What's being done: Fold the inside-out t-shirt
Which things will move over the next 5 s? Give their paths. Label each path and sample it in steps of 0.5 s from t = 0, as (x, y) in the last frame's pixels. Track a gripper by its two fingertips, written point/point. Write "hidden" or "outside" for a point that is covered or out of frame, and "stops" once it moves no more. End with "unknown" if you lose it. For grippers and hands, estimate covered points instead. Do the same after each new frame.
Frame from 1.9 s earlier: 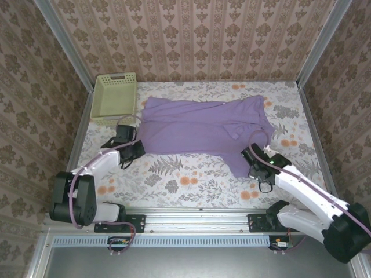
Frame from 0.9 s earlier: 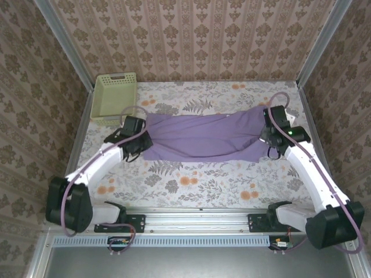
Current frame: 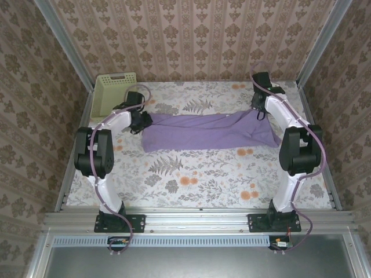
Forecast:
purple t-shirt: (212, 131) (212, 131) (215, 130) (220, 128) stops
robot's left gripper: (146, 126)/(148, 124) (143, 122)/(153, 119) (150, 126)/(159, 122) (150, 131)/(161, 128) (152, 151)/(160, 149) (155, 148)/(161, 147) (159, 145)/(165, 143) (157, 146)/(157, 146) (145, 145)/(153, 143) (157, 123)/(166, 121) (153, 131)/(162, 128)
robot's right gripper: (263, 106)/(267, 107) (254, 113)/(265, 116) (249, 124)/(258, 128) (259, 124)/(272, 131) (260, 137)/(273, 145) (262, 138)/(275, 147) (262, 138)/(275, 146) (265, 138)/(278, 147) (268, 133)/(282, 143) (267, 113)/(285, 121) (265, 120)/(280, 125)

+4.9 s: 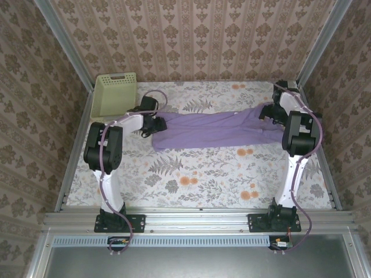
purple t-shirt: (222, 129) (222, 129) (223, 134) (224, 139) (218, 143) (207, 147) (205, 148) stops
robot's left gripper: (154, 130)/(163, 128) (152, 131)/(161, 128) (152, 134)/(161, 131) (160, 147)/(170, 145) (163, 145)/(172, 143) (166, 148)/(172, 146) (166, 148)/(171, 146) (167, 149)/(175, 148) (186, 146)/(194, 145) (172, 159)/(173, 159) (170, 139)/(178, 139)
robot's right gripper: (265, 120)/(282, 126) (267, 122)/(271, 123) (270, 125)/(270, 125) (281, 109)/(281, 109) (244, 112)/(244, 111) (206, 129)/(207, 129) (190, 134)/(196, 134) (207, 122)/(221, 123) (218, 133)/(230, 135) (224, 140)/(235, 143) (218, 124)/(230, 125)

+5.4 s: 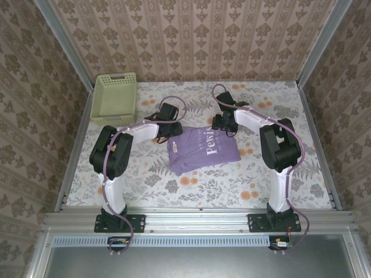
purple t-shirt: (202, 148) (201, 149) (204, 150) (207, 150) (207, 152) (206, 151) (206, 150) (206, 150) (206, 151) (203, 134) (199, 117)
robot's left gripper: (173, 131)/(179, 130) (183, 121)/(187, 120) (179, 119)/(190, 118) (167, 159)/(178, 157) (181, 138)/(187, 137) (167, 132)/(177, 129) (171, 140)/(181, 136) (184, 130)/(192, 126) (193, 128)/(195, 127) (184, 127)/(184, 126) (174, 85)/(174, 85)
robot's right gripper: (217, 127)/(228, 128) (227, 141)/(238, 146) (228, 138)/(243, 142) (226, 139)/(240, 143) (220, 162)/(235, 165) (233, 133)/(249, 139) (228, 130)/(243, 135) (223, 133)/(235, 137) (223, 132)/(227, 133) (221, 124)/(222, 124) (221, 78)/(221, 78)

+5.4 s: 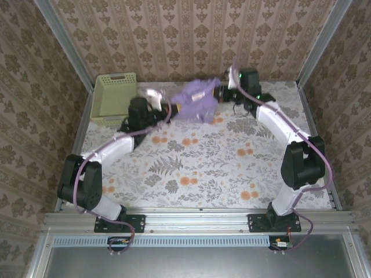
purple t-shirt: (196, 103) (194, 145) (190, 140) (188, 140) (188, 139) (188, 140) (189, 141) (189, 142) (189, 142) (190, 140) (190, 137)
robot's left gripper: (179, 104)/(179, 104) (184, 154)/(184, 154) (169, 137)/(170, 137) (157, 137)/(167, 134) (163, 155)/(176, 154) (171, 154)/(174, 154) (164, 152)/(171, 152) (160, 141)/(172, 137) (174, 139)/(181, 136) (177, 134)/(178, 133) (177, 131)/(178, 130)
robot's right gripper: (213, 91)/(213, 91) (213, 143)/(213, 143) (203, 124)/(203, 124) (201, 125)/(212, 126) (205, 141)/(217, 141) (206, 144)/(207, 144) (209, 147)/(219, 146) (206, 134)/(215, 134) (203, 138)/(210, 139) (205, 138)/(212, 139) (206, 136)/(214, 137)

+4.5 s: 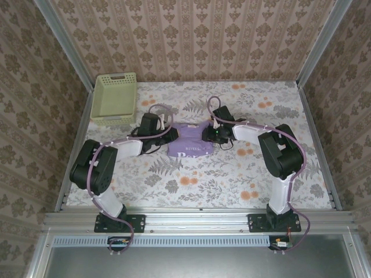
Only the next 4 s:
purple t-shirt: (190, 140) (190, 137) (190, 135) (205, 126) (224, 118) (238, 114) (250, 110) (268, 103) (269, 102)
robot's left gripper: (177, 134)/(178, 134) (177, 131)/(178, 131) (175, 129)/(177, 129) (159, 129)/(169, 124) (138, 129)/(153, 122) (126, 135)/(143, 128) (125, 138)/(142, 131) (123, 141)/(142, 135) (107, 135)/(128, 132)
robot's right gripper: (205, 138)/(212, 139) (206, 136)/(214, 138) (203, 126)/(216, 126) (193, 129)/(208, 128) (241, 112)/(257, 111) (226, 110)/(242, 106) (209, 124)/(223, 122) (242, 110)/(257, 111) (245, 122)/(265, 123)

